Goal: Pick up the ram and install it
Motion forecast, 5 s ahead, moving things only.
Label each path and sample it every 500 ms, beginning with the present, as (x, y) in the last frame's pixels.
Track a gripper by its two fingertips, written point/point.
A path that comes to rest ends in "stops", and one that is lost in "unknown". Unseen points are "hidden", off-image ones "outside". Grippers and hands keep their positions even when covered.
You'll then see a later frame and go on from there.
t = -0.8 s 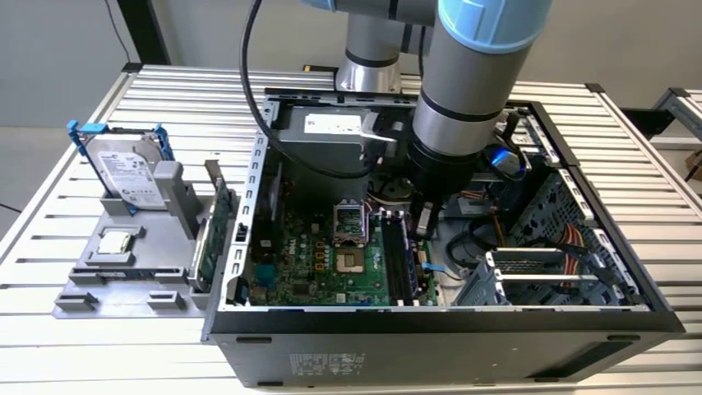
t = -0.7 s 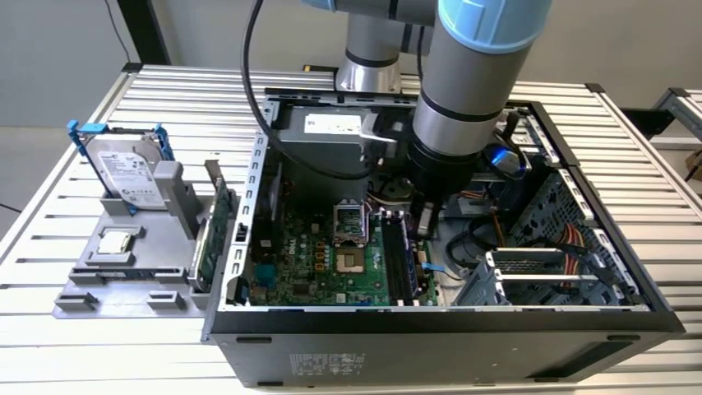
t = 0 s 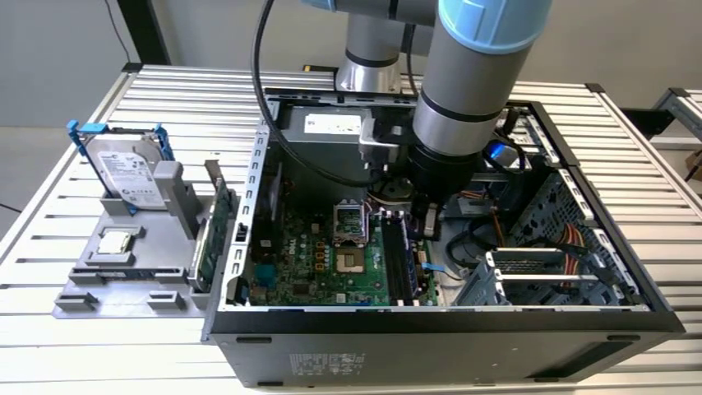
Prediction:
gripper: (415, 236)/(415, 236) (414, 236)/(414, 236) (414, 236)/(414, 236) (415, 237)/(415, 237) (414, 239)/(414, 239) (414, 240)/(414, 240) (415, 243)/(415, 243) (415, 246)/(415, 246) (414, 250)/(414, 250) stops

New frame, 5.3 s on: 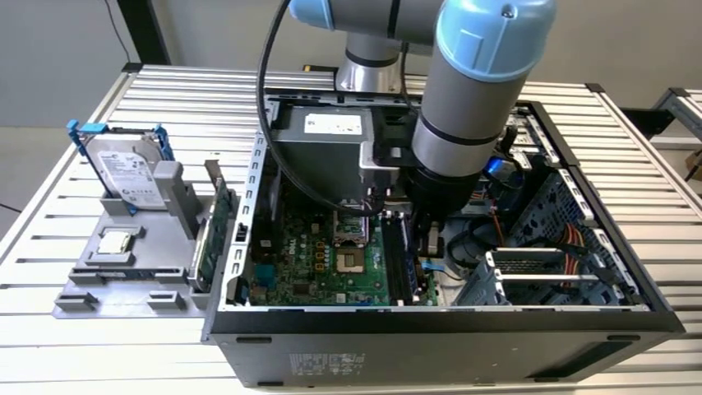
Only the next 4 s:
gripper: (415, 250)/(415, 250) (417, 245)/(417, 245) (419, 238)/(419, 238) (422, 232)/(422, 232) (424, 226)/(424, 226) (425, 225)/(425, 225) stops

